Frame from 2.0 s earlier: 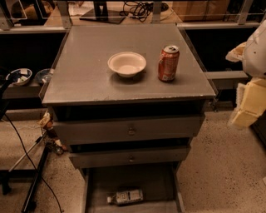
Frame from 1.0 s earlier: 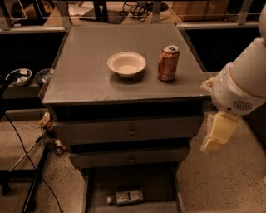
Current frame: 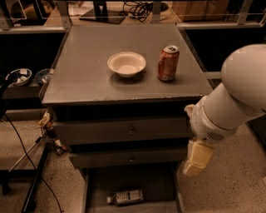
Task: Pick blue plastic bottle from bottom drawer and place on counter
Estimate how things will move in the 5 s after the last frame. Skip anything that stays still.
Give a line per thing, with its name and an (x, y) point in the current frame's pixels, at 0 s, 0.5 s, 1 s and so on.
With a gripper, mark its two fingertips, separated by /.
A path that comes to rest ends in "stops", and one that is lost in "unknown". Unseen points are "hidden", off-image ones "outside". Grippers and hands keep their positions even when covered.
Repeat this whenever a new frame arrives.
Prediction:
robot gripper with yellow fingers: (187, 173)/(185, 109) (182, 181)/(179, 118) (180, 183)/(176, 121) (166, 187)/(165, 130) (160, 192)/(159, 138) (157, 197)/(157, 145) (156, 200)/(156, 148) (154, 200)/(154, 151) (152, 200)/(152, 155) (150, 202)/(149, 158) (147, 204)/(146, 163)

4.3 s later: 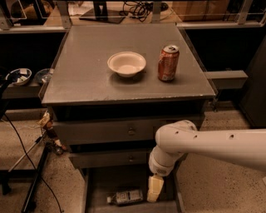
robot gripper with yellow fingers: (151, 201)/(150, 156) (148, 203)/(147, 162) (148, 204)/(147, 165) (148, 205)/(148, 166) (147, 208)/(146, 169) (146, 210)/(145, 172) (144, 211)/(142, 174) (142, 211)/(140, 176) (140, 211)/(139, 178) (137, 211)/(137, 179) (136, 211)/(136, 180)

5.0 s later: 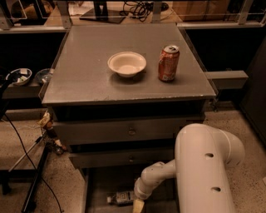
robot gripper with yellow fingers: (136, 211)/(136, 180) (133, 211)/(133, 179) (133, 211)/(133, 179) (131, 211)/(132, 181) (131, 211)/(131, 182) (130, 209)/(131, 188) (129, 206)/(130, 191) (129, 206)/(130, 192) (129, 207)/(131, 192) (130, 206)/(131, 192) (133, 204)/(134, 190)

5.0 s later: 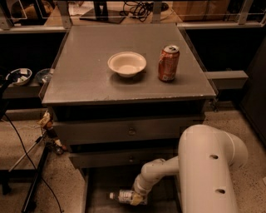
clear plastic bottle with white cap: (129, 197) (130, 196) (133, 193) (133, 193) (135, 192) (140, 190) (141, 187) (142, 185) (143, 184) (144, 181) (144, 177)
robot gripper with yellow fingers: (133, 204)/(134, 190) (133, 203)/(134, 188) (135, 200)/(137, 186) (135, 201)/(137, 186) (137, 200)/(140, 185) (141, 198)/(145, 184) (143, 195)/(146, 180) (144, 193)/(147, 177) (145, 194)/(148, 177) (146, 191)/(149, 172) (147, 187)/(149, 169)

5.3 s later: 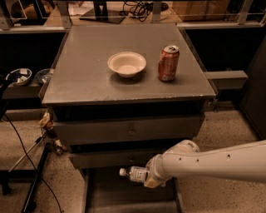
clear plastic bottle with white cap: (144, 175) (144, 168) (143, 162) (141, 157) (139, 151) (138, 145) (138, 138) (135, 127) (129, 111) (128, 106) (122, 90)
robot gripper with yellow fingers: (147, 185)/(149, 166) (147, 179)/(148, 158) (146, 174)/(147, 152) (145, 168)/(145, 145) (144, 163)/(143, 139) (143, 157)/(142, 132) (143, 151)/(141, 125) (142, 140)/(138, 113) (137, 123)/(132, 97) (135, 119)/(130, 92) (130, 102)/(124, 75)

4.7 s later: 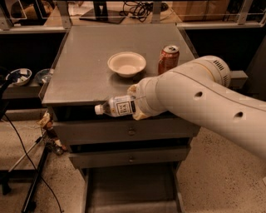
clear plastic bottle with white cap: (127, 105) (119, 83) (108, 71) (98, 64) (94, 57) (89, 60) (85, 62) (76, 59) (70, 55) (70, 58) (69, 62)
robot gripper with yellow fingers: (135, 117)/(130, 90) (128, 95)/(121, 67) (116, 82)/(109, 55) (107, 74)/(100, 48) (104, 68)/(96, 42) (99, 70)/(92, 44) (95, 72)/(88, 47) (86, 69)/(79, 44) (81, 66)/(74, 40) (80, 68)/(74, 43) (78, 72)/(72, 47)

